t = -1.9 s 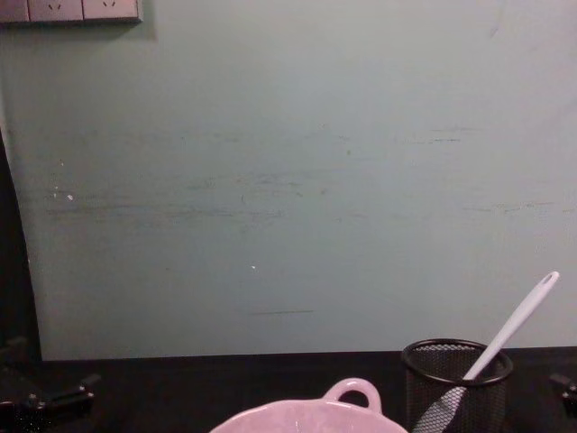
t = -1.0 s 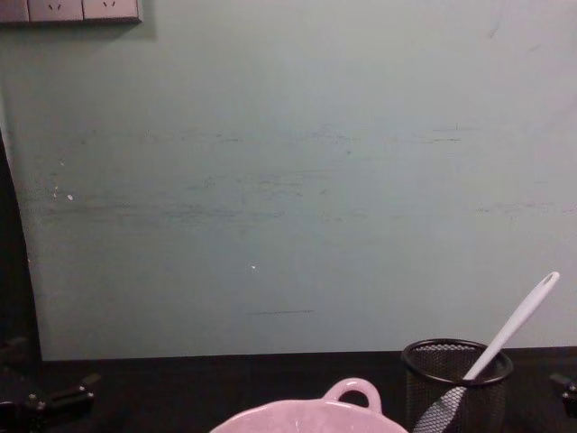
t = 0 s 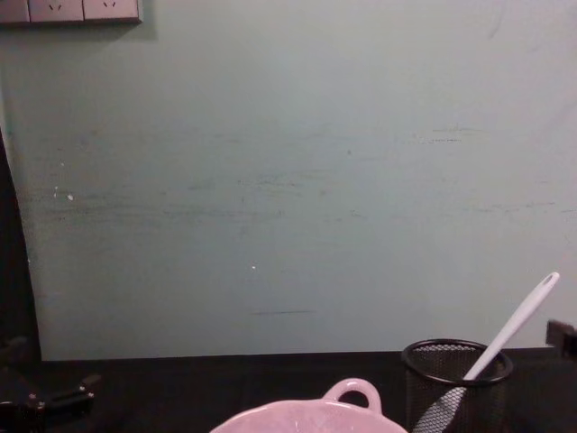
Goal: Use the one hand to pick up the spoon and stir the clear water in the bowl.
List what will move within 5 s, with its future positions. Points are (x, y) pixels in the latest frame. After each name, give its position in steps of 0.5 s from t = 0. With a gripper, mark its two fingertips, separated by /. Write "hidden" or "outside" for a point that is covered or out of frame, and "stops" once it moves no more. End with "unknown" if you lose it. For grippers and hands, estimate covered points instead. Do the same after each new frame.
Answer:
white silicone spatula spoon: (481, 364) (481, 364) (481, 364) (481, 364) (481, 364) (481, 364) (482, 364) (481, 353) (475, 305) (472, 220) (429, 158)
robot's right gripper: (551, 329)/outside (523, 294)/outside (500, 294)/(564, 322) (487, 298)/(551, 326) (480, 300)/(544, 328) (487, 303)/(538, 324) (504, 310)/(524, 318) (511, 312)/(520, 316) (493, 245)/(503, 246) (488, 162)/(498, 160) (445, 92)/(453, 89)

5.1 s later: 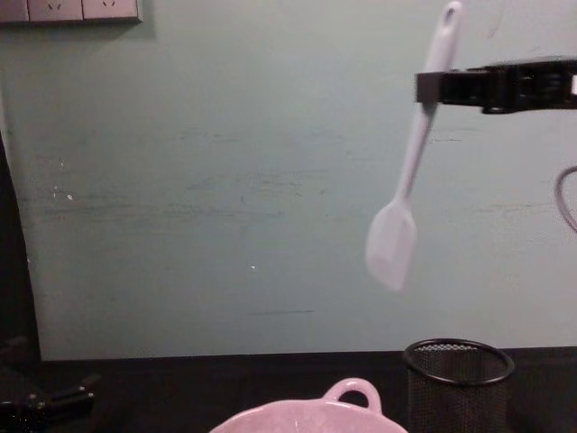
white silicone spatula spoon: (415, 149) (316, 253) (304, 337) (298, 374) (268, 383) (282, 355) (321, 355) (298, 355) (275, 355) (305, 356) (327, 366)
robot's right gripper: (418, 88)/(426, 86) (314, 192)/(322, 188) (298, 278)/(305, 272) (295, 320)/(302, 314) (259, 322)/(268, 316) (272, 299)/(281, 292) (312, 315)/(319, 308) (294, 334)/(302, 327) (271, 299)/(280, 294) (301, 292)/(310, 287) (318, 307)/(326, 301)

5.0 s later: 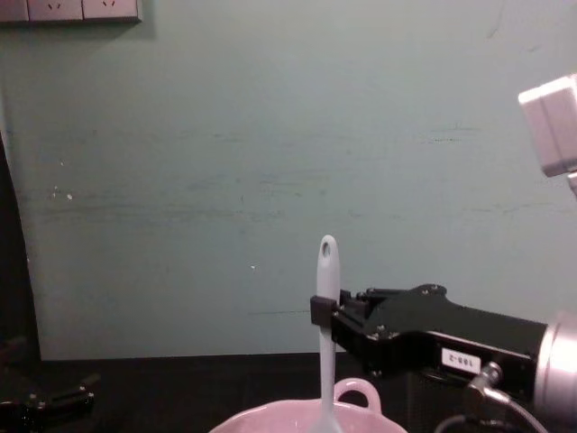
white silicone spatula spoon: (327, 366) (288, 390) (263, 376) (300, 361) (318, 366) (287, 380) (267, 373) (281, 355) (321, 354) (304, 383) (265, 380)
robot's right gripper: (318, 307)/(326, 301) (273, 336)/(283, 329) (246, 316)/(256, 310) (287, 299)/(297, 293) (317, 307)/(326, 301) (279, 320)/(288, 313) (241, 314)/(252, 308) (268, 300)/(277, 295) (311, 293)/(321, 288) (289, 324)/(299, 319) (246, 315)/(256, 311)

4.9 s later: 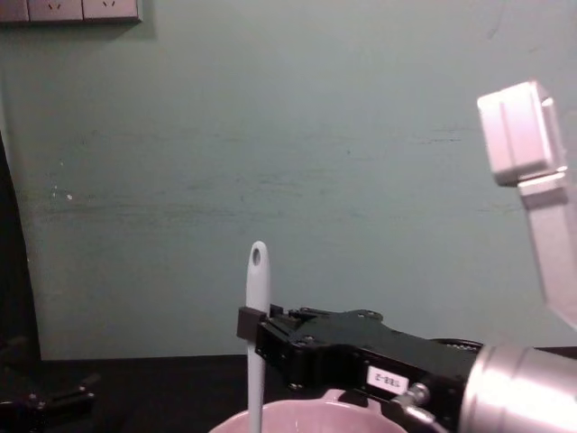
white silicone spatula spoon: (256, 382) (301, 371) (345, 361) (340, 354) (322, 348) (308, 346) (313, 354) (318, 348) (329, 295) (386, 238) (466, 219)
robot's right gripper: (246, 318)/(256, 315) (276, 301)/(286, 297) (343, 288)/(352, 284) (305, 311)/(315, 307) (276, 290)/(286, 286) (303, 282)/(313, 278) (305, 298)/(315, 295) (309, 299)/(319, 295) (324, 226)/(334, 224) (389, 162)/(398, 163) (487, 147)/(497, 150)

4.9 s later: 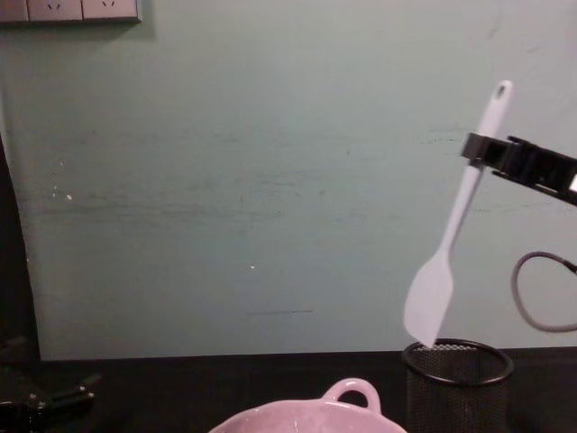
white silicone spatula spoon: (458, 215) (496, 236) (493, 284) (491, 307) (489, 329) (488, 348) (489, 358) stops
robot's right gripper: (473, 145)/(482, 148) (512, 170)/(522, 174) (509, 218)/(519, 221) (506, 254)/(515, 257) (505, 269)/(515, 273) (506, 288)/(515, 293) (506, 297)/(516, 302) (497, 291)/(521, 303) (479, 284)/(534, 310) (498, 292)/(570, 314) (558, 297)/outside

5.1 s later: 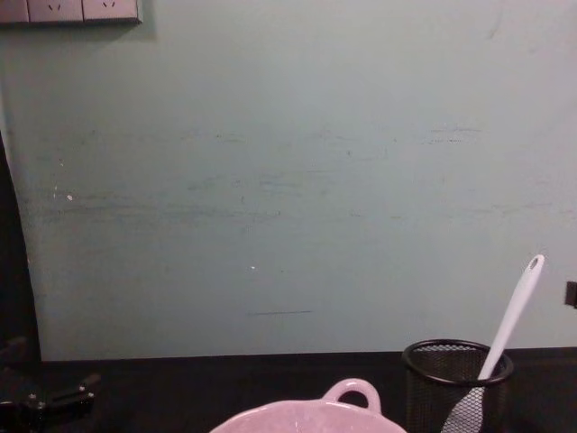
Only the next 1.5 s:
robot's right gripper: (569, 293)/outside outside outside outside

